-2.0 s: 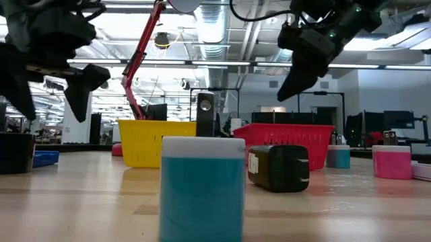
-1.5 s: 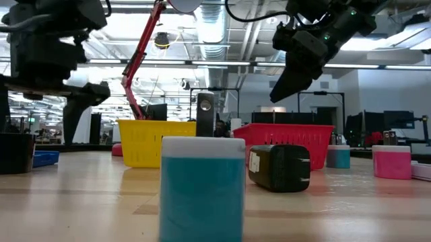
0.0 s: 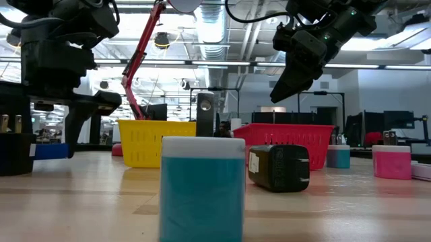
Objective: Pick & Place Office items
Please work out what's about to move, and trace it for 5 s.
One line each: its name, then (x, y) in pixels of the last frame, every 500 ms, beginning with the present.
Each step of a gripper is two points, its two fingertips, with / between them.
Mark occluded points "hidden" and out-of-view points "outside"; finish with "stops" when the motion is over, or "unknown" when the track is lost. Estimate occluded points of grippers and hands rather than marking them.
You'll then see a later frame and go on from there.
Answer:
blue flat box: (48, 152) (55, 151) (101, 81) (153, 80) (205, 79) (224, 81) (221, 86) (221, 88) (221, 88) (254, 82) (279, 95)
robot's left gripper: (67, 158)/(33, 161) (65, 158)/(34, 160) (108, 97)/(86, 97) (167, 77)/(156, 81) (216, 85)/(208, 91) (213, 95)/(204, 101) (213, 94)/(204, 101) (214, 93)/(204, 100) (212, 85)/(196, 91) (191, 36)/(176, 27) (169, 9)/outside
robot's right gripper: (272, 97)/(273, 101) (266, 89)/(271, 99) (257, 78)/(262, 90) (246, 58)/(254, 82) (237, 64)/(247, 92) (219, 67)/(229, 97) (215, 79)/(223, 103) (219, 88)/(220, 93) (222, 85)/(223, 90) (256, 80)/(257, 84) (281, 96)/(280, 98)

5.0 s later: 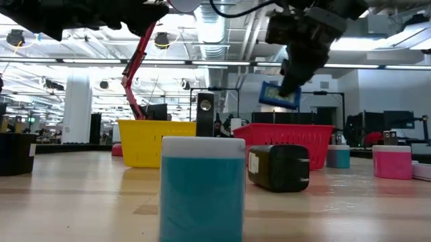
robot's left gripper: (169, 9)/outside (170, 13)/outside (170, 13)/outside (170, 17)/(155, 4) (170, 17)/(155, 4) (170, 17)/(155, 3) (169, 19)/(155, 1) (155, 53)/(137, 42) (107, 92)/(70, 83) (62, 129)/(10, 126) (52, 141)/outside
robot's right gripper: (281, 96)/(280, 98) (280, 129)/(279, 130) (280, 146)/(279, 146) (278, 148)/(277, 147) (281, 149)/(279, 148) (284, 133)/(282, 133) (302, 97)/(301, 101) (311, 91)/(311, 95) (307, 77)/(309, 83) stops

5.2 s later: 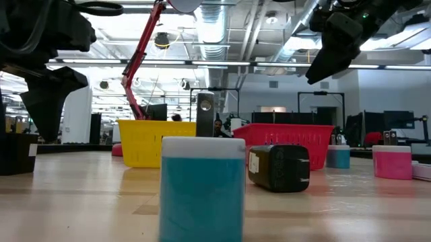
black wall charger: (16, 153) (46, 130) (76, 106) (106, 83) (127, 110) (148, 138) (151, 147) (150, 149) stops
robot's left gripper: (52, 141)/outside (45, 144)/outside (38, 145)/(9, 147) (114, 83)/(102, 75) (163, 102)/(158, 100) (160, 132)/(155, 133) (157, 135)/(152, 137) (159, 135)/(154, 136) (159, 135)/(154, 136) (158, 135)/(151, 136) (151, 103)/(143, 99)

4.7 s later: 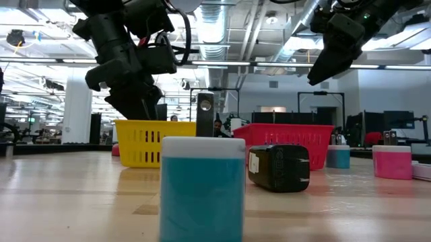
white wall charger: hidden hidden hidden hidden hidden hidden hidden hidden hidden (94, 69) (144, 83)
robot's left gripper: (158, 135)/(151, 135) (128, 88)/(118, 78) (70, 130)/(37, 122) (43, 140)/outside (14, 159)/outside (15, 162)/outside (16, 160)/outside (10, 164)/outside (49, 109)/(23, 101) (96, 81)/(84, 72) (147, 85)/(142, 80)
robot's right gripper: (309, 79)/(311, 84) (311, 80)/(313, 85) (310, 80)/(312, 85) (308, 78)/(311, 84) (306, 77)/(310, 83) (302, 73)/(306, 80) stops

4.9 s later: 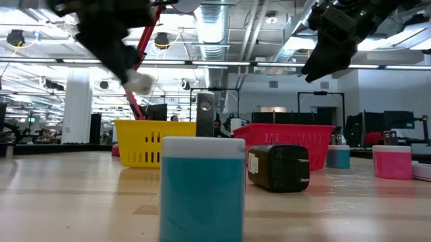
white wall charger: (137, 82) (169, 88) (180, 95) (186, 106) (187, 117) hidden hidden hidden hidden hidden hidden
robot's left gripper: (134, 89)/(127, 84) (165, 91)/(158, 89) (179, 101)/(167, 106) (191, 100)/(177, 106) (190, 119)/(176, 125) (194, 125)/(178, 133) (191, 130)/(175, 137) (196, 127)/(173, 138) (202, 61)/(190, 71) (181, 36)/(176, 32) (169, 57)/(162, 54)
robot's right gripper: (303, 74)/(307, 81) (304, 74)/(307, 81) (304, 74)/(307, 81) (304, 75)/(307, 81) (304, 75)/(307, 81) (304, 75)/(307, 81) (304, 75)/(307, 81) (304, 75)/(307, 81) (304, 75)/(307, 81) (309, 86)/(313, 90) (304, 118)/(307, 122)

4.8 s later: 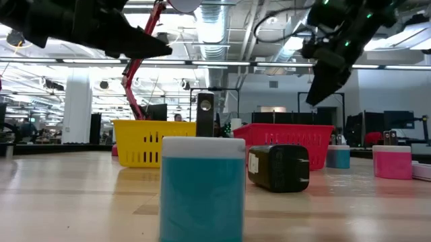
small dark flat box: hidden hidden hidden hidden hidden hidden hidden (287, 108) (250, 83) (224, 63) (216, 58)
robot's left gripper: (172, 50)/(165, 47) (170, 55)/(163, 52) (172, 46)/(166, 42) (172, 45)/(166, 41) (172, 45)/(166, 41) (172, 46)/(166, 42) (172, 45)/(166, 40) (176, 50)/(176, 33) (203, 61)/(208, 43) (205, 66)/(211, 48) (205, 65)/(211, 46)
robot's right gripper: (308, 104)/(312, 106) (306, 144)/(308, 146) (302, 150)/(304, 153) (296, 150)/(294, 153) (294, 158)/(293, 160) (295, 162)/(294, 163) (296, 151)/(294, 149) (280, 108)/(279, 105) (242, 82)/(241, 79) (217, 63)/(218, 59) (210, 56)/(211, 52)

